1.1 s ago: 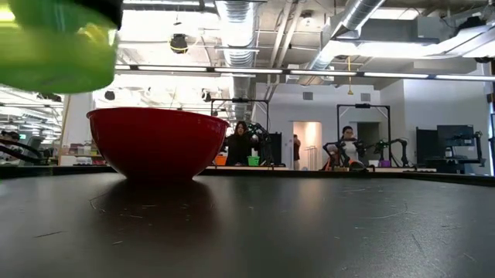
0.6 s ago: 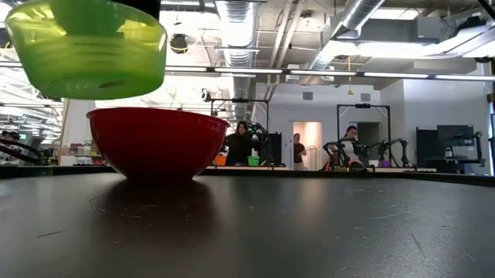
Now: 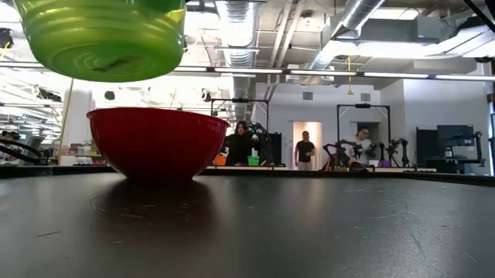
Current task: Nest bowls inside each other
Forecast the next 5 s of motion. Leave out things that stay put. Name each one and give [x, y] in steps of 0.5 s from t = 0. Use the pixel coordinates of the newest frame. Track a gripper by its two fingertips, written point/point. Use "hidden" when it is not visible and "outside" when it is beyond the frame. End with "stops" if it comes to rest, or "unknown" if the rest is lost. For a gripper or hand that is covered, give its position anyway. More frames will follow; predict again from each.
green translucent bowl: [101, 31] [129, 36] [175, 45] [186, 72] [176, 104] [166, 120] [165, 121] hidden hidden hidden hidden
left gripper: [162, 11]/[167, 2] outside [155, 2]/[159, 11] [148, 1]/[150, 9] [143, 2]/[143, 10] [147, 5]/[146, 15] [150, 8]/[148, 18] [150, 9]/[148, 19] [149, 10]/[148, 20] [147, 10]/[146, 20] [138, 7]/[139, 19]
right gripper: outside outside [185, 29]/[190, 32] [176, 57]/[180, 60] [164, 93]/[167, 97] [158, 111]/[161, 114] [160, 114]/[167, 118] [166, 118]/[179, 122] [175, 108]/[186, 115] [202, 75]/[208, 85] [263, 6]/[268, 10]

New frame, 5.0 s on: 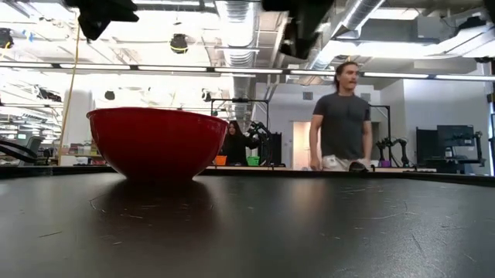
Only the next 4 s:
left gripper: [138, 7]/[139, 19] [127, 10]/[131, 22] [125, 37]/[128, 49] [129, 56]/[131, 67] [129, 64]/[131, 74] [130, 70]/[131, 80] stops
right gripper: [263, 6]/[268, 10] [325, 41]/[326, 46] [362, 62]/[362, 66] [375, 64]/[375, 67] [376, 76]/[376, 79] [376, 86]/[377, 89] stops

